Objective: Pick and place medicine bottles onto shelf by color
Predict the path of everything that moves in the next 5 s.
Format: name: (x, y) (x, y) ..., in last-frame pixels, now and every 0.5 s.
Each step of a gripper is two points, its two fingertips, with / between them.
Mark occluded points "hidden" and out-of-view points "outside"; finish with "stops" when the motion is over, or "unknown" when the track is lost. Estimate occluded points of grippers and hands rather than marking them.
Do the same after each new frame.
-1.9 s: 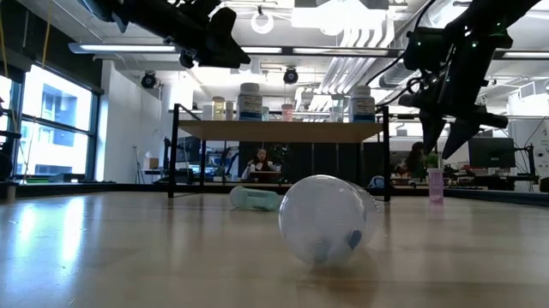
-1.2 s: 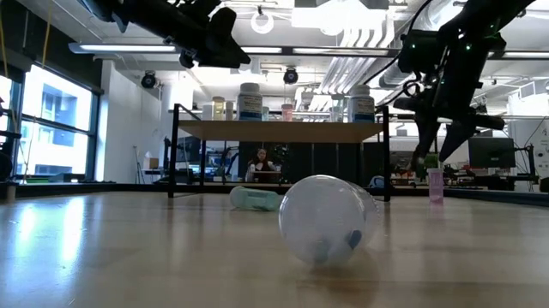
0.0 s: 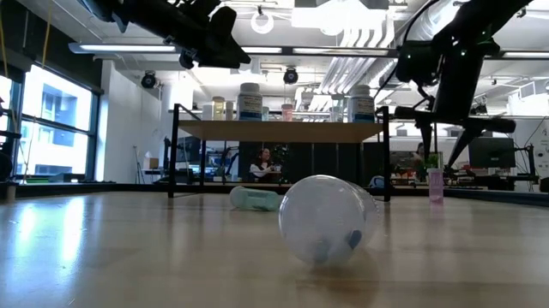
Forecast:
small pink bottle: (436, 183) (437, 183) (439, 183) (440, 182) (427, 151) (408, 99) (381, 63) hidden hidden hidden hidden
robot's right gripper: (427, 165)/(447, 169) (428, 172)/(448, 175) (431, 175)/(448, 178) (433, 174)/(445, 175) (425, 146)/(437, 148) (403, 92)/(412, 94) (380, 47)/(387, 49) (353, 62)/(360, 65) (349, 89)/(355, 91) (346, 106)/(352, 108) (345, 114)/(351, 115)

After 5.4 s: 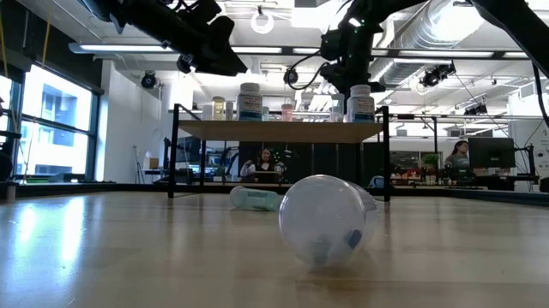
robot's left gripper: (237, 74)/(246, 72) (237, 74)/(246, 72) (237, 77)/(246, 73) (233, 87)/(240, 82) (186, 86)/(180, 74) (69, 72)/(14, 46) outside outside outside outside (90, 115)/(53, 120)
robot's right gripper: (346, 115)/(351, 117) (343, 115)/(352, 117) (344, 105)/(352, 108) (348, 83)/(356, 86) (350, 53)/(359, 59) (351, 37)/(359, 45) (345, 24)/(353, 34) (344, 20)/(352, 30) (344, 20)/(352, 30) (343, 10)/(351, 23) outside

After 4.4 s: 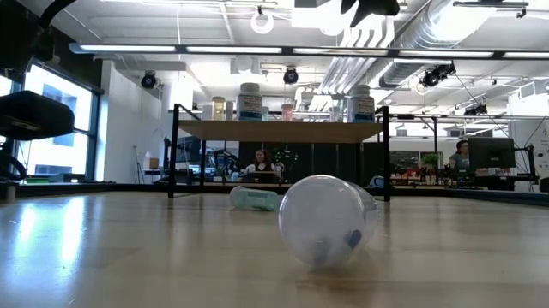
plain white bottle: hidden hidden (228, 33) (253, 11) hidden hidden hidden hidden hidden hidden hidden
robot's left gripper: outside (45, 137)/outside (208, 52)/(194, 64) outside/(264, 15) outside outside outside outside outside outside outside
robot's right gripper: (343, 16)/(351, 27) outside/(352, 1) outside outside outside outside outside outside outside outside outside

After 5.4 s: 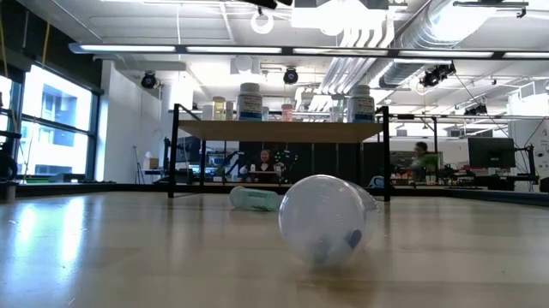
plain white bottle: hidden hidden (322, 1) (314, 9) (311, 32) (298, 39) (284, 56) (283, 99) (284, 106) (281, 107) (279, 108)
robot's left gripper: (277, 6)/(290, 4) (279, 13)/(288, 2) outside outside outside outside outside (211, 2)/outside stops
robot's right gripper: outside outside outside (307, 12)/(317, 16) (298, 30)/(311, 35) (290, 43)/(303, 51) (278, 56)/(294, 61) (275, 103)/(289, 106) (277, 111)/(291, 113) (270, 117)/(283, 119) (270, 117)/(283, 119)

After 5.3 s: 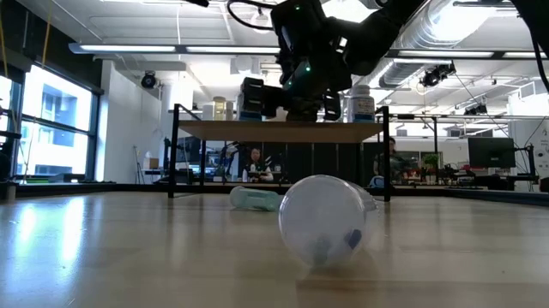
robot's left gripper: (209, 6)/outside (208, 6)/(212, 0) (207, 8)/(210, 2) (206, 31)/(207, 19) (201, 60)/(202, 46) (182, 81)/(181, 65) (175, 78)/(171, 58) (174, 79)/(169, 60) (141, 124)/(138, 113) stops
robot's right gripper: (267, 118)/(285, 120) (268, 111)/(288, 114) (258, 74)/(279, 82) (275, 42)/(293, 57) (281, 36)/(291, 55) (266, 27)/(276, 44) (251, 80)/(267, 97) (237, 136)/(255, 148) (232, 172)/(252, 182) (234, 189)/(255, 196) (245, 204)/(264, 209)

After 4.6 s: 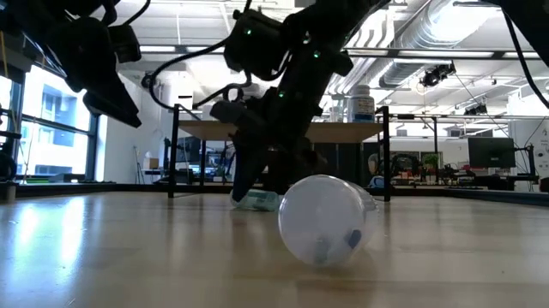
translucent green bottle: (255, 199) (260, 199) (231, 150) (203, 100) hidden hidden hidden hidden hidden hidden (184, 6)
robot's left gripper: (138, 126)/(135, 115) (138, 125)/(135, 115) (135, 124)/(127, 113) (131, 123)/(122, 110) (152, 82)/(138, 59) outside outside outside outside outside outside
robot's right gripper: (239, 199)/(260, 205) (247, 205)/(263, 209) (236, 189)/(247, 194) (190, 117)/(200, 125) (171, 32)/(181, 42) outside outside outside outside outside outside/(201, 1)

